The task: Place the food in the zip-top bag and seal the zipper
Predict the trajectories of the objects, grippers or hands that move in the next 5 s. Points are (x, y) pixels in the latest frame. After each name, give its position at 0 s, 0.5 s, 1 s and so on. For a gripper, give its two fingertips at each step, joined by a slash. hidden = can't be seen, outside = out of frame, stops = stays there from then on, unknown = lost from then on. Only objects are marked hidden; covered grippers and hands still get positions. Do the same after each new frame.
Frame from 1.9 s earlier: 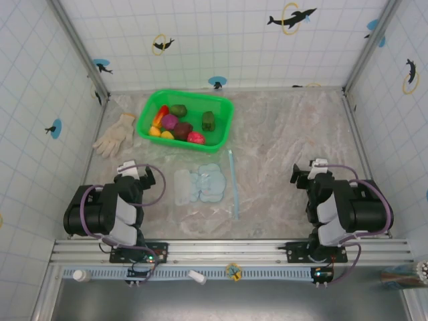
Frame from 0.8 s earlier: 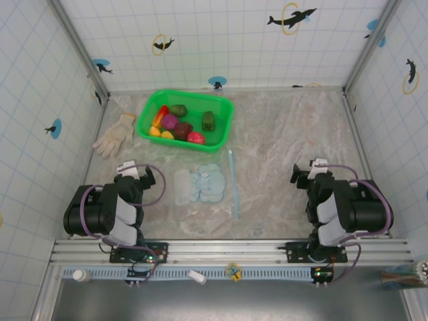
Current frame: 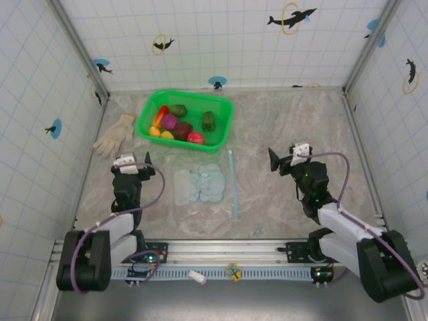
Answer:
clear zip-top bag: (203, 185) (203, 185) (203, 185) (203, 185) (203, 185) (203, 185) (207, 184) (213, 181) (219, 179) (220, 179) (216, 180)
robot's left gripper: (123, 157)/(147, 153) (134, 131)/(160, 131) (157, 144)/(179, 135) (187, 170)/(199, 166) (196, 186)/(196, 186) (189, 188)/(189, 188) (192, 174)/(192, 174) (211, 155)/(220, 155) (228, 163)/(239, 164) (229, 160)/(236, 160) (227, 164)/(227, 164)
robot's right gripper: (270, 148)/(294, 141) (233, 172)/(255, 153) (254, 154)/(277, 148) (244, 167)/(262, 168) (236, 168)/(244, 172) (227, 157)/(232, 162) (229, 164)/(229, 165) (237, 153)/(237, 153) (234, 142)/(235, 143) (231, 139)/(231, 139) (230, 140)/(231, 144)

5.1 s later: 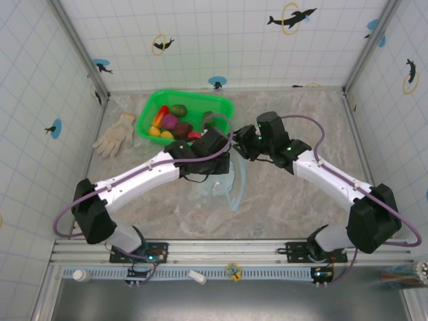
clear zip-top bag: (215, 180) (192, 180) (178, 177) (172, 173) (175, 170) (185, 170) (192, 169) (193, 169) (193, 169) (192, 173) (190, 178)
green plastic basket: (185, 120) (185, 120) (185, 120) (211, 129) (251, 141) (272, 147) (275, 154) (271, 162) stops
purple onion: (170, 122) (170, 122) (170, 122) (193, 129) (231, 141) (253, 147) (255, 154) (251, 165) (250, 167) stops
red-orange mango: (160, 117) (160, 117) (160, 117) (183, 124) (219, 135) (238, 141) (240, 148) (234, 160) stops
green avocado: (178, 110) (178, 110) (178, 110) (199, 118) (236, 129) (258, 135) (260, 142) (253, 152) (251, 154) hidden hidden
green bell pepper: (208, 121) (208, 121) (208, 121) (228, 127) (255, 136) hidden hidden hidden (284, 157) stops
yellow pear: (154, 132) (154, 132) (154, 132) (177, 140) (215, 154) (235, 160) (238, 168) (236, 184) (236, 187) stops
yellow lemon: (167, 136) (167, 136) (167, 136) hidden (230, 158) (252, 165) (256, 173) (255, 185) stops
dark red apple: (183, 131) (183, 131) (183, 131) (206, 139) (245, 152) (268, 159) hidden (269, 177) (269, 177) (270, 179) (272, 181)
bright red apple: (196, 138) (196, 138) (196, 138) (220, 148) (261, 162) (287, 169) (289, 175) (289, 181) stops
robot's left gripper: (224, 165)/(224, 165) (198, 168)/(198, 168) (184, 167)/(184, 167) (176, 163)/(176, 163) (175, 160)/(175, 160) (189, 159)/(189, 159) (200, 158)/(200, 158) (200, 157)/(200, 157) (198, 158)/(198, 158) (195, 164)/(195, 164) (200, 169)/(200, 169)
robot's right gripper: (229, 136)/(233, 145) (231, 126)/(243, 136) (221, 123)/(236, 129) (246, 142)/(262, 144) (306, 158)/(324, 164) (276, 148)/(279, 149) (259, 172)/(259, 172) (254, 187)/(259, 188) (257, 159)/(272, 160) (245, 161)/(268, 162) (242, 168)/(261, 169)

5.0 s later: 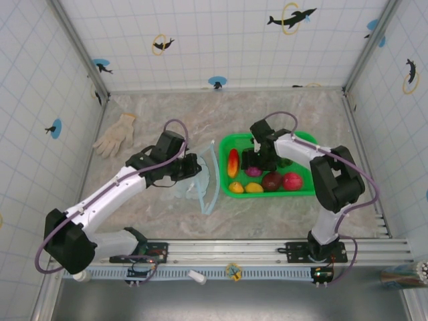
clear zip-top bag: (190, 178) (195, 172) (202, 168) (208, 163) (207, 160) (202, 160) (199, 161) (198, 162) (197, 160) stops
purple onion: (253, 168) (253, 162) (237, 157) (223, 154) (215, 163) (189, 171) (180, 175) stops
red-orange mango: (233, 163) (233, 163) (233, 163) (233, 163) (233, 163) (233, 163) (233, 163) (233, 163) (231, 164) (232, 163) (238, 155)
robot's left gripper: (200, 169)/(200, 169) (204, 158)/(204, 158) (211, 155)/(211, 155) (213, 151)/(213, 151) (212, 145)/(212, 145) (208, 143)/(208, 143) (203, 146)/(203, 146) (203, 146)/(203, 146) (201, 145)/(201, 145) (198, 144)/(198, 144) (198, 142)/(198, 142)
robot's right gripper: (242, 168)/(261, 169) (245, 160)/(262, 162) (236, 138)/(251, 141) (214, 153)/(226, 155) (213, 159)/(230, 162) (207, 156)/(227, 159) (215, 141)/(234, 143) (243, 156)/(257, 160) (226, 164)/(241, 166) (228, 164)/(240, 164) (231, 159)/(240, 159)

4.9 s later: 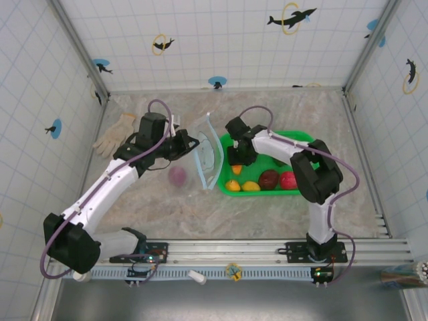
clear zip-top bag: (195, 158) (200, 155) (202, 155) (204, 154) (206, 154) (203, 151) stops
purple onion: (177, 176) (183, 175) (185, 174) stops
red-orange mango: (236, 160) (245, 131) (229, 142) (213, 152) (197, 163) (193, 161) stops
green avocado: hidden (249, 152) (249, 152) (249, 152) (249, 152) (249, 152) (249, 152) (249, 152) (249, 152) (251, 152) (234, 146)
robot's left gripper: (198, 142)/(198, 142) (202, 140)/(202, 140) (206, 138)/(206, 138) (207, 136)/(207, 136) (205, 135)/(205, 135) (201, 137)/(201, 137) (198, 140)/(198, 140) (196, 141)/(196, 141) stops
robot's right gripper: (230, 162)/(239, 162) (239, 134)/(247, 135) (216, 133)/(224, 132) (212, 152)/(220, 151) (202, 150)/(215, 150) (214, 139)/(226, 139) (244, 158)/(256, 159) (240, 150)/(262, 150) (238, 152)/(259, 151) (242, 152)/(257, 152) (243, 131)/(259, 132)

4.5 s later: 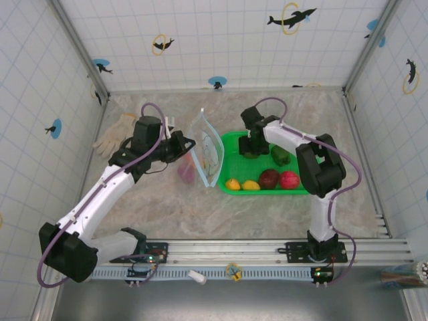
green avocado: (251, 152) (234, 146) (216, 140) (208, 135) (198, 166) (197, 171) stops
green bell pepper: (280, 155) (280, 155) (280, 155) (280, 155) (280, 155) (280, 155) (280, 155) (280, 155) (279, 155) (276, 151) (264, 133)
robot's right gripper: (242, 152)/(257, 152) (243, 130)/(259, 132) (210, 134)/(224, 133) (199, 134)/(214, 135) (194, 131)/(215, 132) (201, 130)/(218, 132) (261, 133)/(277, 139) (274, 153)/(294, 153) (270, 151)/(288, 151) (272, 151)/(284, 151) (270, 135)/(282, 135)

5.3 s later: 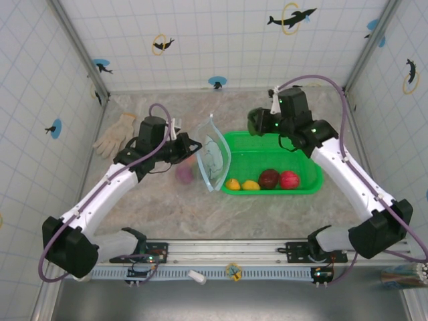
purple onion: (185, 173) (185, 173) (185, 173) (185, 173) (187, 171) (193, 170) (191, 171) stops
green avocado: (198, 171) (198, 171) (198, 171) (199, 169) (201, 168) stops
green bell pepper: (257, 122) (237, 132) (217, 142) (209, 149) (210, 152) (208, 156) stops
robot's left gripper: (201, 146)/(201, 146) (203, 142)/(203, 142) (202, 142)/(202, 142) (198, 139)/(198, 139) (199, 132)/(199, 132) (196, 139)/(196, 139) stops
robot's right gripper: (251, 117)/(263, 118) (209, 139)/(220, 137) (200, 144)/(211, 143) (192, 140)/(212, 136) (198, 132)/(215, 129) (232, 120)/(248, 119) (240, 168)/(253, 168) (229, 177)/(238, 176) (228, 178)/(232, 178) (235, 177)/(235, 177) (226, 180)/(242, 178)

